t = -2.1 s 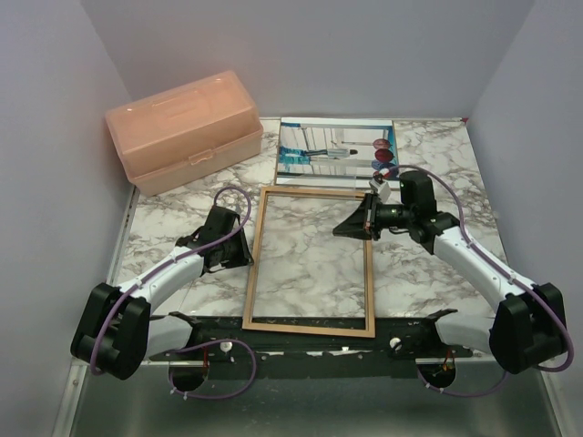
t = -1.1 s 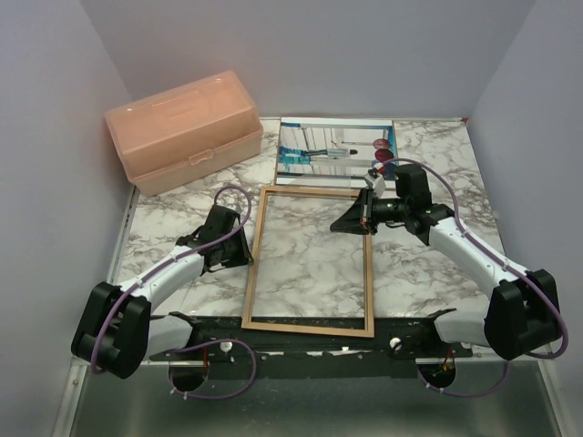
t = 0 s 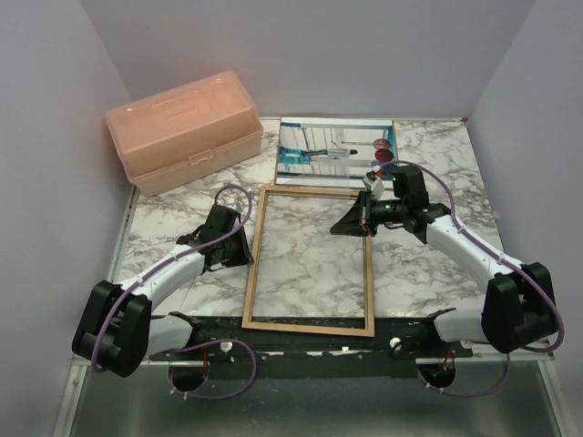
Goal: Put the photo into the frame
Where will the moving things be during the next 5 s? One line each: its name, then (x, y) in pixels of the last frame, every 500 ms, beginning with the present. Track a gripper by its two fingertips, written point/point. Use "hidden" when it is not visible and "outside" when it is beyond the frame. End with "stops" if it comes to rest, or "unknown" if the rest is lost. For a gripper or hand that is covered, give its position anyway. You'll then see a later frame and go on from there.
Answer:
robot's right gripper: (332, 231)/(332, 231) (331, 234)/(331, 234) (334, 240)/(334, 240) (337, 243)/(337, 243) (335, 243)/(335, 243) (334, 240)/(335, 240) (334, 237)/(334, 237) (333, 238)/(333, 238) (333, 242)/(337, 243) (327, 241)/(343, 244) (327, 237)/(352, 242)

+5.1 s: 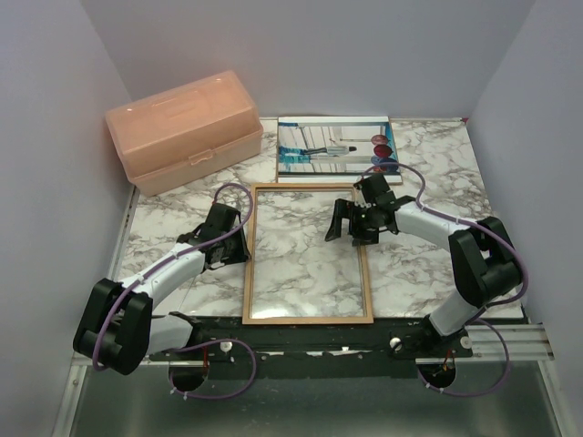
robot's left gripper: (246, 257)/(250, 257) (247, 257)/(250, 257) (247, 257)/(250, 257) (242, 261)/(261, 258) (258, 263)/(276, 261) (250, 257)/(279, 255) (251, 255)/(279, 252) (251, 258)/(279, 257) (251, 260)/(279, 258) stops
robot's right gripper: (328, 238)/(353, 243) (331, 237)/(357, 243) (338, 236)/(367, 241) (344, 245)/(372, 251) (346, 245)/(373, 253) (364, 215)/(389, 228) (400, 175)/(410, 192) (397, 162)/(403, 176) (395, 165)/(401, 178) (378, 161)/(383, 171) (379, 170)/(385, 180)

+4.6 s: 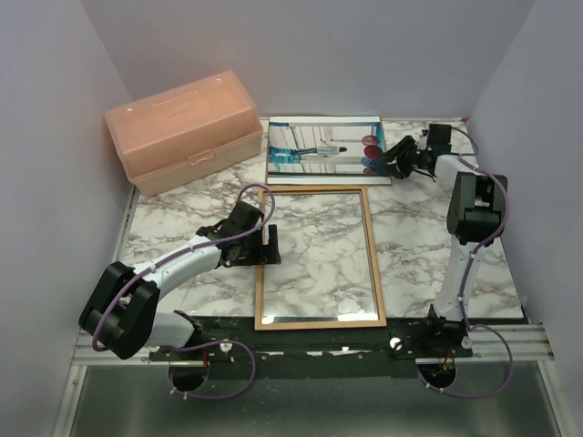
robot's right gripper: (376, 160)/(381, 170) (379, 169)/(386, 180) (383, 171)/(391, 183) (380, 168)/(388, 181) (365, 157)/(374, 172) (380, 169)/(396, 183) (383, 176)/(388, 180) (388, 181)/(389, 181) (410, 194)/(411, 195) (385, 178)/(391, 190) (382, 186)/(382, 187)

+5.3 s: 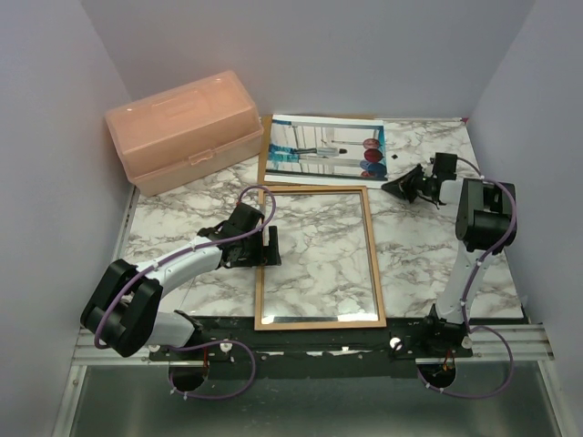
photo print: (326, 151) (333, 166) (341, 181) (347, 194) (347, 194) (347, 194) (372, 177) (436, 135) (415, 135) (379, 132) (356, 119)
robot's left gripper: (253, 264)/(280, 262) (253, 262)/(280, 260) (253, 259)/(280, 257) (258, 256)/(285, 254) (259, 256)/(285, 253) (266, 250)/(290, 248) (269, 243)/(291, 243) stops
robot's right gripper: (384, 187)/(384, 188) (395, 168)/(395, 168) (384, 210)/(384, 210) (378, 230)/(393, 249) (392, 225)/(407, 246) (391, 214)/(397, 230) (390, 214)/(390, 215) (443, 129)/(443, 129) (423, 115)/(423, 115) (384, 125)/(384, 125) (374, 119)/(374, 119)

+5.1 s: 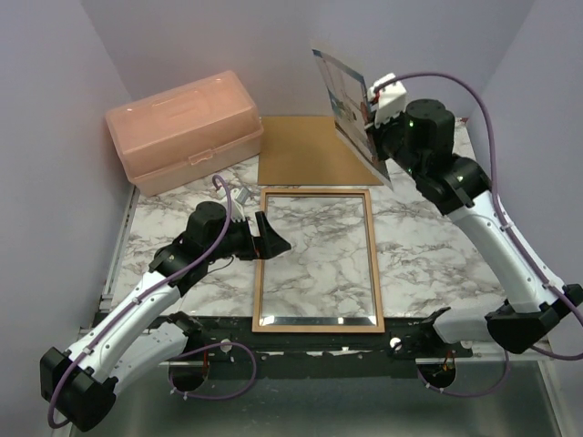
photo print: (352, 117) (305, 176) (303, 204) (295, 232) (296, 235) (299, 237) (308, 237) (308, 237) (308, 237) (300, 238) (289, 240)
robot's left gripper: (267, 245)/(289, 244) (266, 246)/(288, 245) (248, 245)/(271, 238) (223, 250)/(247, 236) (233, 263)/(257, 250) (249, 265)/(264, 256) (257, 259)/(258, 259) (249, 265)/(260, 260) (250, 265)/(263, 259) (252, 264)/(265, 258) (251, 262)/(253, 261)
robot's right gripper: (368, 129)/(368, 129) (339, 185)/(339, 184) (312, 247)/(312, 246) (286, 284)/(295, 262) (287, 272)/(307, 251) (310, 258)/(329, 251) (312, 252)/(331, 247) (333, 240)/(357, 243) (337, 237)/(363, 240) (326, 239)/(350, 243) (322, 239)/(344, 244)

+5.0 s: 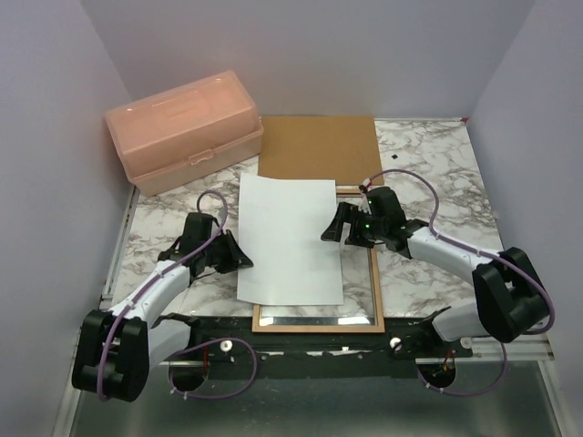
photo print: (289, 240) (297, 247) (313, 256) (319, 255) (323, 256) (320, 257) stops
robot's left gripper: (251, 263)/(252, 262) (260, 267)/(261, 266) (277, 272)/(277, 272) (282, 272)/(282, 272) (286, 274)/(287, 273) (268, 267)/(293, 262) (248, 264)/(278, 262) (254, 248)/(283, 245) (250, 220)/(275, 212) (243, 192)/(267, 183) (252, 170)/(275, 162)
robot's right gripper: (322, 236)/(345, 241) (330, 214)/(353, 219) (331, 216)/(355, 221) (331, 217)/(355, 222) (331, 217)/(354, 223) (330, 220)/(353, 225) (329, 220)/(353, 227) (366, 189)/(385, 206) (377, 180)/(386, 203) (380, 164)/(390, 186) (381, 156)/(393, 177)

